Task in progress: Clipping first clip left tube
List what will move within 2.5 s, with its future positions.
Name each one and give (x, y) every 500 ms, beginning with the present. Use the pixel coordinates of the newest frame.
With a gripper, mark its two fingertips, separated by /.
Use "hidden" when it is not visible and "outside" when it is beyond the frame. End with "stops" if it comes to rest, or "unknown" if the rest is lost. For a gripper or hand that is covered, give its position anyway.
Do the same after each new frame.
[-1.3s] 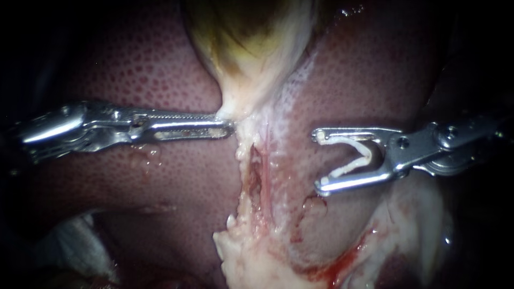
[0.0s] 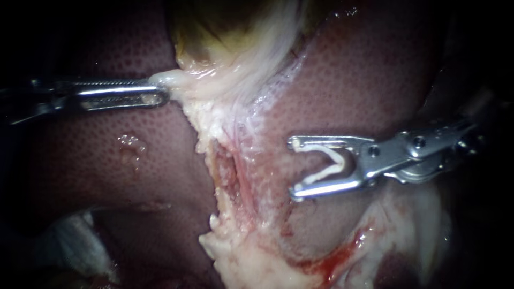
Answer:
white surgical clip: (320, 165) (263, 185) (236, 197) (226, 204) (216, 206) (211, 204)
right gripper: (289, 142)/(292, 194) (239, 165)/(237, 211) (214, 178)/(211, 221) (202, 185)/(203, 228) (191, 194)/(193, 228) (185, 204)/(186, 211)

